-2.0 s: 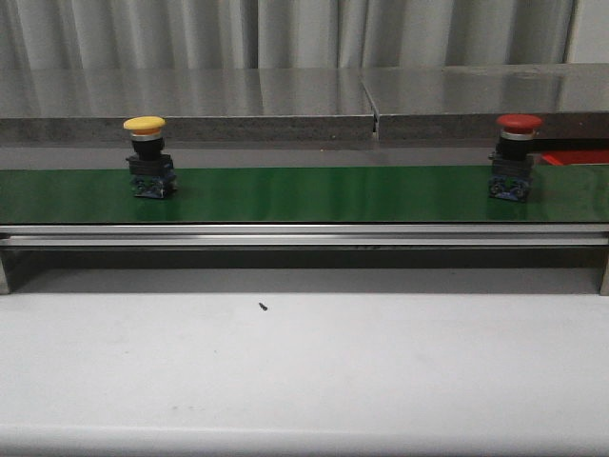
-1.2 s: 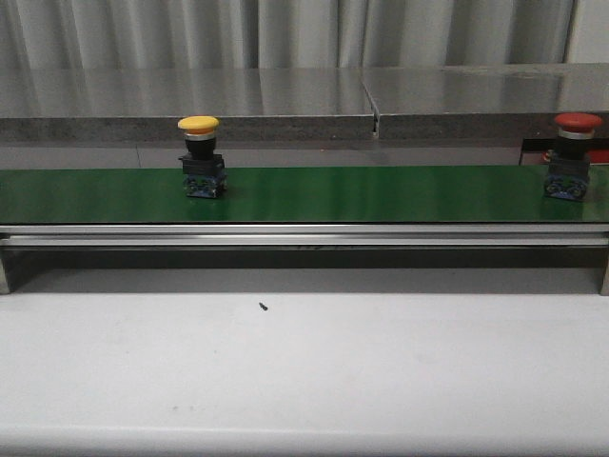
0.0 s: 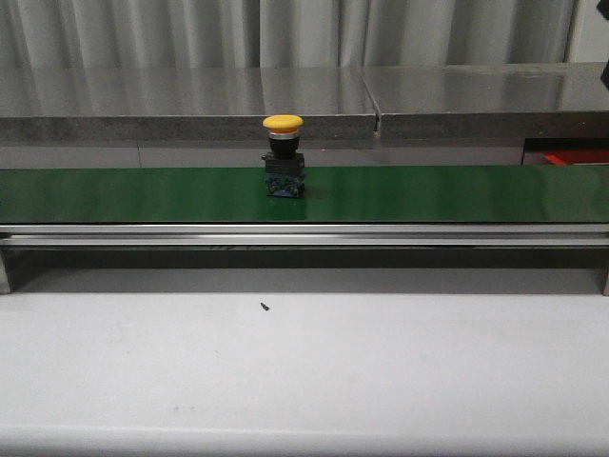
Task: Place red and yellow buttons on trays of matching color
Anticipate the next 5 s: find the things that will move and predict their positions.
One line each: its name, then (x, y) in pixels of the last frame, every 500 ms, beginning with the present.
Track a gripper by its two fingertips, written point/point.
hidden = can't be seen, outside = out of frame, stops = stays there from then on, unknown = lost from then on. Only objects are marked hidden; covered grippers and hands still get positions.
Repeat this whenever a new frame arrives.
yellow push button: (284, 156) (317, 156) (351, 156) (383, 155) (413, 155) (447, 154) (484, 154) (521, 153) (550, 153) hidden hidden
robot's right gripper: outside outside outside outside outside outside outside (568, 131)/outside (545, 141)/(597, 142) (573, 128)/(606, 128) outside

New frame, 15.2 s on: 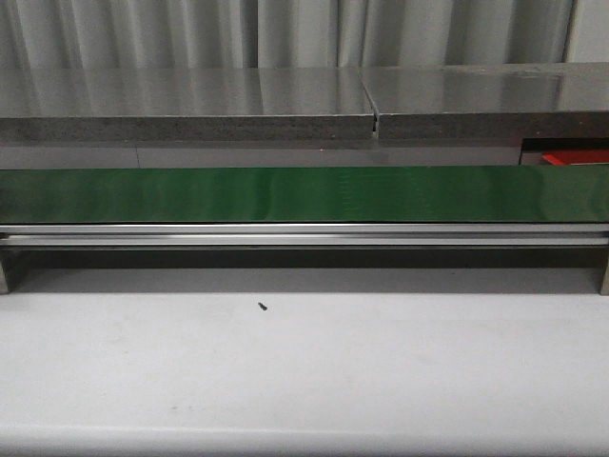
red push button: hidden hidden (2, 163) (18, 161) (48, 159) (83, 159) (119, 159) (158, 158) (193, 158) (225, 158) (260, 158)

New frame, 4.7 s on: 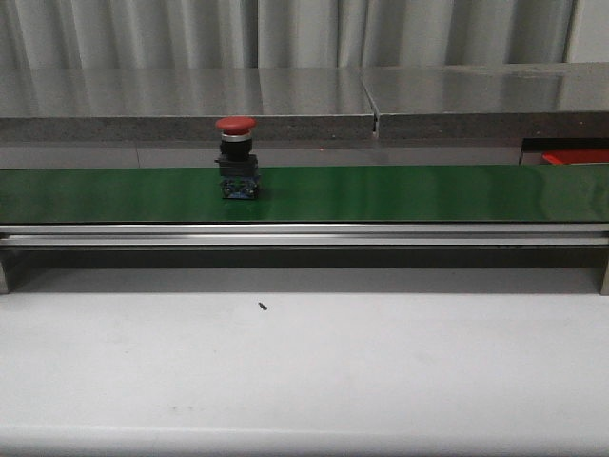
red push button: (238, 158) (274, 158) (310, 157) (346, 157) (381, 157) (415, 157) (451, 157) (489, 156) (526, 156) (574, 135) hidden
yellow push button: hidden hidden hidden (15, 163) (48, 162) (80, 162) (114, 162) (150, 162) (186, 161) (222, 161) (258, 160)
robot's right gripper: outside outside outside outside outside outside outside outside (538, 132)/(603, 135) (541, 146)/(572, 146) outside

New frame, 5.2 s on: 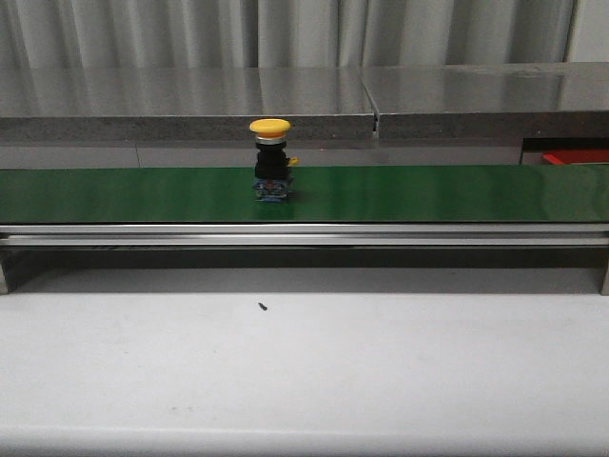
yellow push button: (272, 160) (306, 160) (344, 159) (379, 159) (414, 159) (449, 158) (478, 158) (517, 158) (557, 157) (589, 158) (607, 159)

